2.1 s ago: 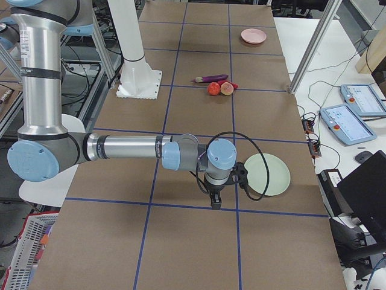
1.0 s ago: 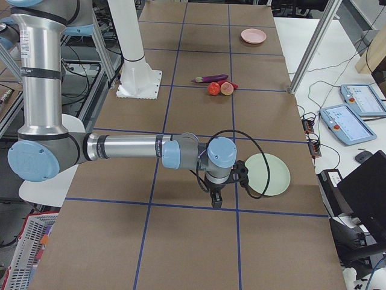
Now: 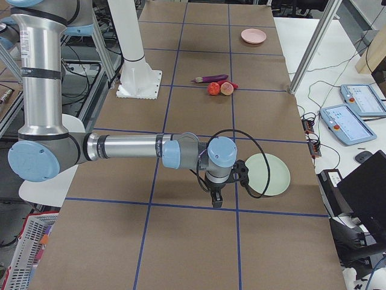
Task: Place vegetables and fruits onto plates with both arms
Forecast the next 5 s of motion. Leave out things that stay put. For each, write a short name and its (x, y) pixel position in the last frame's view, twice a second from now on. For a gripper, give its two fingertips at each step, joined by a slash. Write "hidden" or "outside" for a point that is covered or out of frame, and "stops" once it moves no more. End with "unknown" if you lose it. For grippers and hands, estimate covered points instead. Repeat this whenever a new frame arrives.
robot's left gripper: outside outside/(223, 0) (228, 9)/(226, 14) (221, 29)/(221, 35) (215, 46)/(215, 52) (211, 63)/(212, 70) (210, 72)/(210, 80) (208, 77)/(208, 84) (209, 78)/(209, 81) (217, 67)/(217, 70) (226, 55)/(226, 58)
robot's right gripper: (211, 181)/(215, 202) (212, 178)/(216, 199) (212, 176)/(217, 197) (212, 176)/(216, 198) (213, 175)/(216, 197) (215, 169)/(219, 190) (230, 141)/(232, 161) (237, 123)/(238, 142) (240, 108)/(241, 125) (241, 92)/(240, 107) (234, 83)/(232, 96)

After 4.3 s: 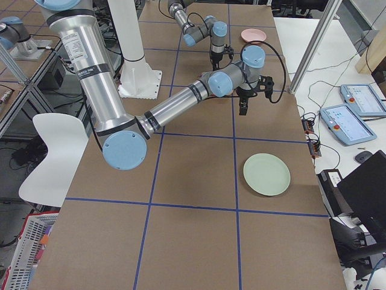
purple eggplant: hidden hidden hidden (244, 33) (245, 30) (247, 26) (249, 23) (249, 22) (249, 21) (250, 19) (251, 17)
red round fruit: hidden hidden hidden (213, 89) (213, 89) (213, 89) (213, 89) (213, 89) (213, 89) (214, 86) (216, 79)
robot's left gripper: (213, 73)/(214, 76) (221, 59)/(222, 63) (232, 47)/(232, 50) (239, 34)/(239, 37) (243, 28)/(242, 31) (244, 27)/(243, 30) (244, 25)/(244, 28) (245, 25)/(245, 28) (246, 23)/(245, 26) (246, 22)/(246, 25) (248, 18)/(248, 21)
robot's right gripper: (242, 98)/(241, 114) (237, 86)/(235, 100) (232, 81)/(230, 92) (231, 75)/(230, 86) (221, 76)/(221, 86) (216, 79)/(216, 88) (215, 82)/(214, 91) (214, 83)/(214, 92) (214, 84)/(214, 93) (214, 85)/(214, 93) (216, 77)/(215, 85)

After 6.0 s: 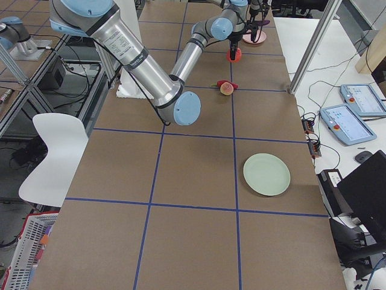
purple eggplant: (254, 23) hidden hidden hidden hidden (248, 33) stops
red round fruit: (234, 55) (243, 57) (251, 59) (262, 77) (275, 105) (283, 129) (274, 141) (265, 153) (261, 160) stops
robot's left gripper: (250, 24)/(249, 27) (247, 28)/(246, 32) (246, 28)/(245, 32) (249, 22)/(246, 32) (255, 17)/(251, 27) (257, 20)/(254, 29) (255, 27)/(254, 36) (255, 28)/(254, 37) (255, 29)/(254, 38) (250, 39)/(250, 48) (248, 44)/(247, 52)
robot's right gripper: (234, 49)/(233, 60) (245, 49)/(243, 60) (252, 54)/(250, 64) (262, 62)/(262, 72) (278, 88)/(282, 98) (281, 127)/(287, 138) (267, 148)/(273, 159) (259, 153)/(265, 164) (260, 152)/(266, 166) (263, 149)/(270, 164) (265, 148)/(273, 164)

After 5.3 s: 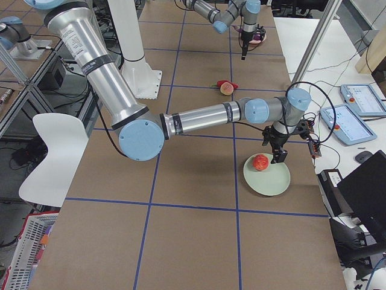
red chili pepper: (226, 85) (226, 85) hidden hidden (226, 85) (226, 85) (226, 85) (228, 83) (240, 70) (247, 57) (254, 44)
robot's left gripper: (243, 53)/(242, 60) (235, 63)/(234, 70) (227, 70)/(224, 77) (222, 75)/(220, 80) (218, 77)/(216, 83) (220, 78)/(217, 84) (221, 80)/(219, 86) (223, 81)/(222, 84) (236, 70)/(236, 73) (248, 54)/(248, 57) (253, 41)/(253, 44)
robot's right gripper: (264, 145)/(272, 161) (259, 127)/(265, 144) (256, 114)/(260, 131) (253, 107)/(257, 124) (251, 103)/(254, 120) (251, 103)/(254, 120) (250, 104)/(253, 120) (250, 103)/(253, 119) (242, 92)/(244, 107) (230, 81)/(231, 94) (226, 78)/(226, 90)

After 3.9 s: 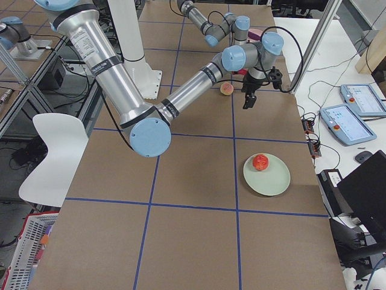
yellow-pink peach: (227, 89) (227, 89) (227, 89) (227, 89) (227, 89) (227, 89) (227, 88) (230, 86) (232, 84) (235, 81) (242, 77)
red chili pepper: (239, 71) (246, 58) (253, 45) (259, 34) (259, 31) (259, 29) (259, 28) (258, 29) (257, 30) (256, 30) hidden
robot's left gripper: (235, 72)/(234, 75) (247, 55)/(247, 58) (253, 42)/(253, 45) (253, 34)/(253, 37) (254, 29)/(253, 33) (254, 28)/(253, 32) (254, 28)/(253, 32) (253, 28)/(253, 32) (253, 28)/(253, 32) (250, 30)/(249, 33) (244, 35)/(243, 39)
robot's right gripper: (243, 93)/(245, 109) (231, 82)/(232, 95) (226, 78)/(226, 90) (229, 77)/(229, 88) (231, 77)/(231, 88) (230, 79)/(231, 90) (228, 80)/(229, 90) (228, 83)/(229, 92) (228, 84)/(229, 92) (236, 76)/(237, 85) (246, 70)/(246, 80)

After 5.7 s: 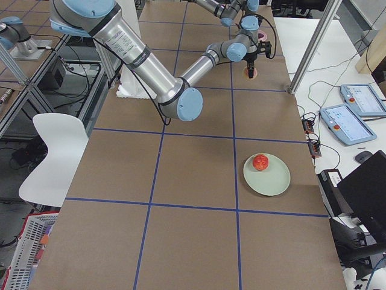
yellow-pink peach: (250, 72) (260, 81) (268, 95) (273, 124) (277, 152) (280, 176) (274, 179) (269, 183) stops
robot's left gripper: (244, 31)/(242, 35) (247, 28)/(243, 36) (250, 29)/(247, 38) (252, 32)/(249, 41) (252, 33)/(250, 41) (252, 33)/(250, 41) (253, 32)/(251, 41) (255, 29)/(252, 37) (252, 20)/(250, 28) (245, 7)/(242, 13) outside/(235, 2)
robot's right gripper: (251, 67)/(251, 78) (258, 70)/(259, 80) (272, 92)/(278, 102) (278, 130)/(287, 140) (282, 158)/(292, 169) (277, 170)/(286, 181) (268, 171)/(276, 183) (269, 164)/(278, 180) (265, 156)/(274, 173) (246, 159)/(253, 178) (227, 164)/(231, 184)

